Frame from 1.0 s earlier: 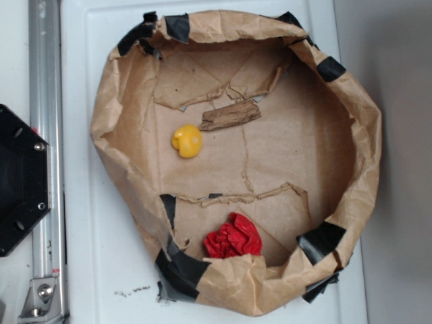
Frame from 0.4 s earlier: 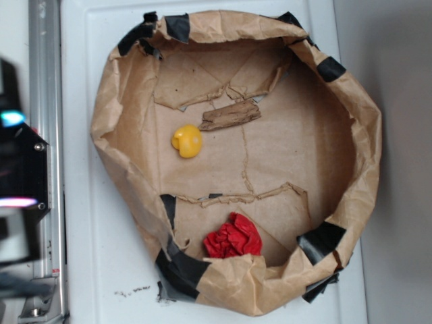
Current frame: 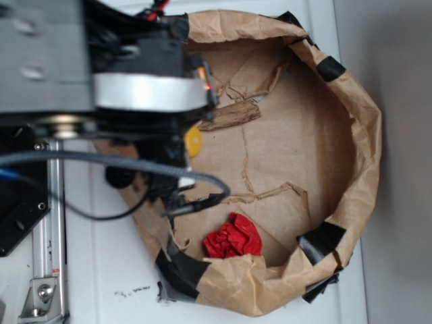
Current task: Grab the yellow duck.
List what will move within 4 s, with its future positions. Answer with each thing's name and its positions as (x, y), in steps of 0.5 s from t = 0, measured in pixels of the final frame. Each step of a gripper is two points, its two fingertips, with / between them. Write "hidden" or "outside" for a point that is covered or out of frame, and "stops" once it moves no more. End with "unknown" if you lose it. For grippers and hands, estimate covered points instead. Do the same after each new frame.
yellow rubber duck: (187, 141) hidden hidden (187, 142) (185, 144) (179, 147) (177, 150) (177, 152) (176, 154)
black robot gripper: (173, 212)/(175, 84) (194, 203)/(193, 87) (198, 201)/(197, 88) (200, 172)/(199, 81) (199, 176)/(200, 88) (197, 199)/(202, 106) (198, 206)/(203, 113) (200, 210)/(205, 116) (202, 212)/(206, 117)

